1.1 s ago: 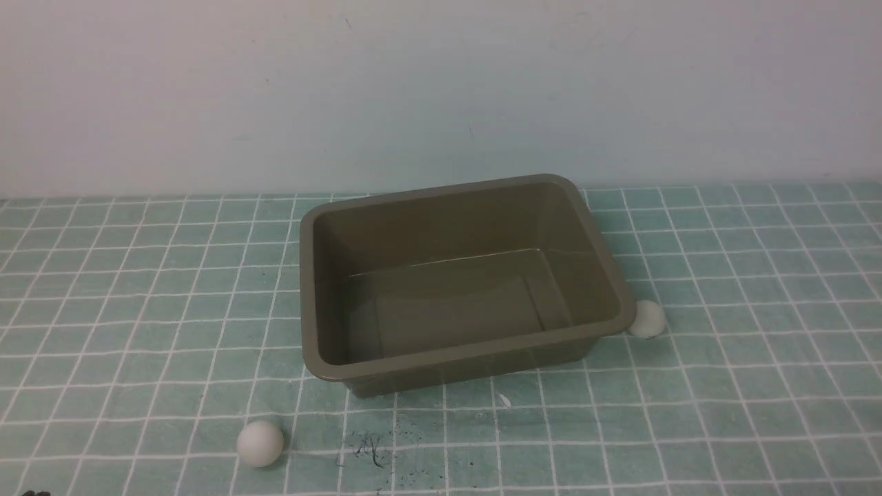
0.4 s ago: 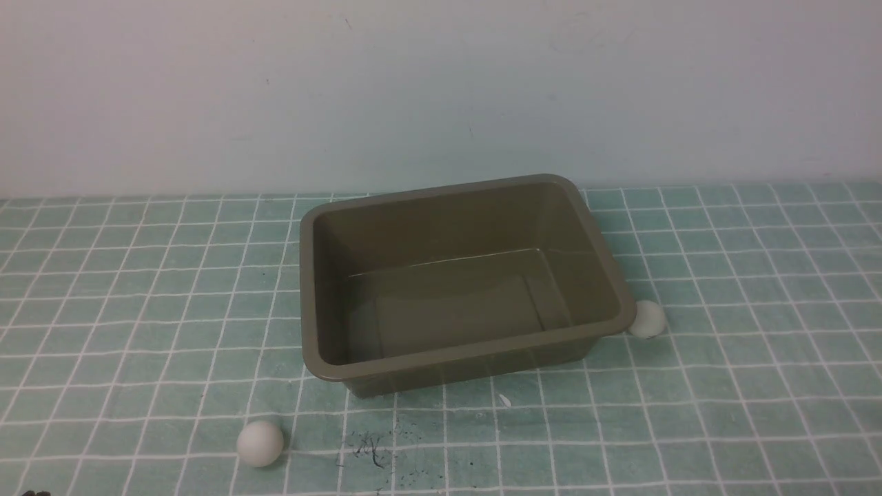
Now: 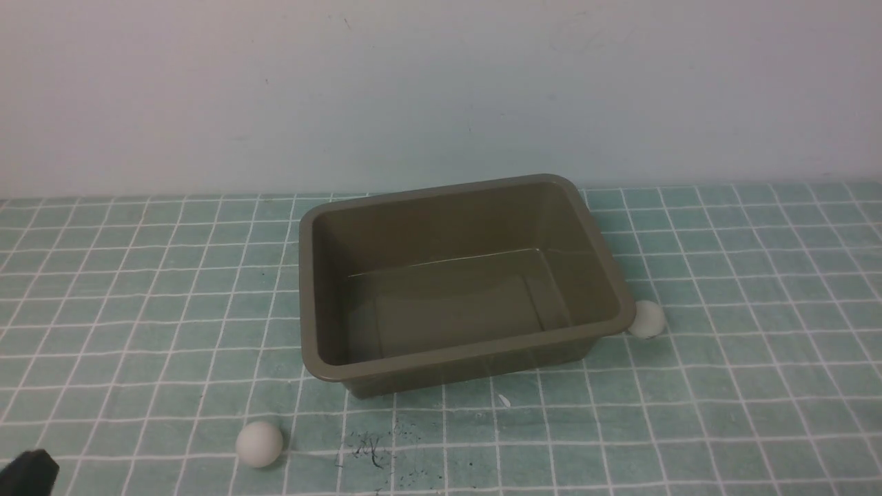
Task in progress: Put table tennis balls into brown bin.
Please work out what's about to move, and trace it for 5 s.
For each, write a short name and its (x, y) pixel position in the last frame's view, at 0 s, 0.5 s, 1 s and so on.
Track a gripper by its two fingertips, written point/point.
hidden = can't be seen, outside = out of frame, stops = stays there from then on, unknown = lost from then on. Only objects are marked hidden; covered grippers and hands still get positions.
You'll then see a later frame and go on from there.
white table tennis ball: (260, 444) (260, 444) (260, 444) (258, 444) (317, 358) (379, 291) (458, 299) (523, 295) (542, 286) stops
white table tennis ball: (646, 320) (646, 320) (646, 320) (646, 320) (646, 320) (643, 304) (626, 225) (482, 258) (371, 303) (362, 310) (369, 323)
robot's left gripper: (37, 468)/(37, 468) (36, 347)/(36, 347) (202, 462)/(202, 462) (241, 425)/(280, 435) (228, 335)/(266, 343) (352, 282)/(402, 293) (155, 189)/(156, 189) (0, 424)/(0, 424) outside outside outside
robot's right gripper: outside outside outside outside (795, 251)/(815, 255) (644, 304)/(695, 310) (663, 259)/(698, 261) (512, 159)/(566, 161) outside outside outside

